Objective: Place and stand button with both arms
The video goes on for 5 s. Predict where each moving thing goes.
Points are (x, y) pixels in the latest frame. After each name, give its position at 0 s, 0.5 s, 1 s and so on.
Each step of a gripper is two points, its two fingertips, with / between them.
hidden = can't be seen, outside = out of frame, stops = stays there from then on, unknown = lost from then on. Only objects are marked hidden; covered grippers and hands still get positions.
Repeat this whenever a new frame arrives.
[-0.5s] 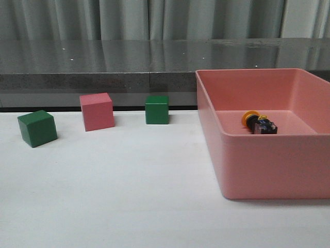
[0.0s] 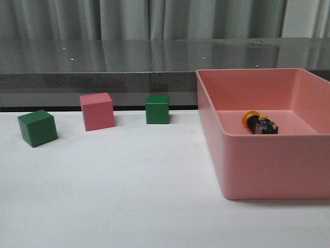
yellow-capped push button: (260, 124) (260, 124) (260, 124) (260, 124) (262, 123) (247, 112) (167, 56) (127, 124) (120, 162) stops
robot's right gripper: outside outside (321, 24)/(322, 24) (266, 94)/(301, 92) (252, 125)/(283, 123) (259, 117)/(275, 116) (177, 41)/(189, 36) (130, 147)/(134, 136) (125, 170)/(130, 158) (123, 136)/(134, 118) (226, 33)/(226, 33)

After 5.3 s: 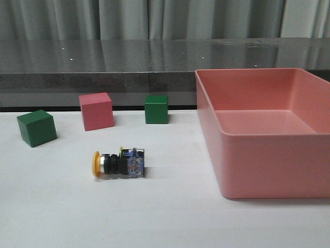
yellow-capped push button: (120, 163) (120, 163) (120, 163) (120, 163) (120, 163) (120, 163) (120, 163) (120, 163) (116, 149) (106, 111) (76, 84)
robot's left gripper: outside outside outside outside (6, 83)/(6, 83) (66, 103)/(76, 124) (105, 138)/(109, 165) (118, 148)/(122, 173) (118, 170)/(120, 183) (94, 119)/(98, 128) (51, 81)/(49, 90)

